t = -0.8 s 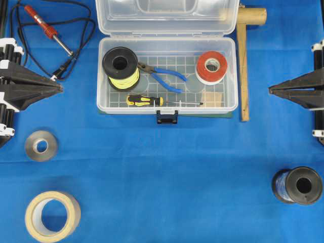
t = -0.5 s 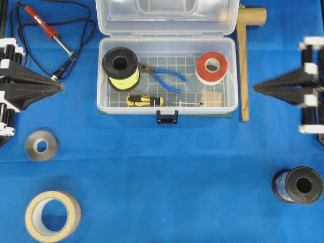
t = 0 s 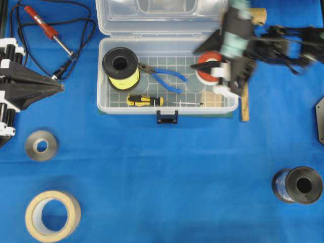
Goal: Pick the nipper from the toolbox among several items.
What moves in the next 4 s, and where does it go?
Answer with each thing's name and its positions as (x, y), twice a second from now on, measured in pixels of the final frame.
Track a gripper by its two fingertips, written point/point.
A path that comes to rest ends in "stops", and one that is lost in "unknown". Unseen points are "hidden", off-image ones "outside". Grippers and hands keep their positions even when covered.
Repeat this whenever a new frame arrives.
blue-handled nipper pliers: (162, 77) (162, 77) (161, 73) (162, 69) (166, 53) (167, 114) (168, 161) stops
robot's left gripper: (58, 83)/(58, 86) (63, 84)/(62, 87) (64, 85)/(64, 88) (63, 85)/(63, 88) (63, 85)/(63, 88) (63, 84)/(63, 87) (63, 83)/(63, 86) (62, 84)/(62, 87) (60, 83)/(59, 86)
robot's right gripper: (190, 69)/(195, 48) (167, 72)/(173, 51) (166, 72)/(170, 60) (166, 64)/(168, 57) (178, 51)/(180, 43) (177, 140)/(177, 131) (177, 159)/(178, 151) (179, 170)/(182, 140) (212, 133)/(213, 97)

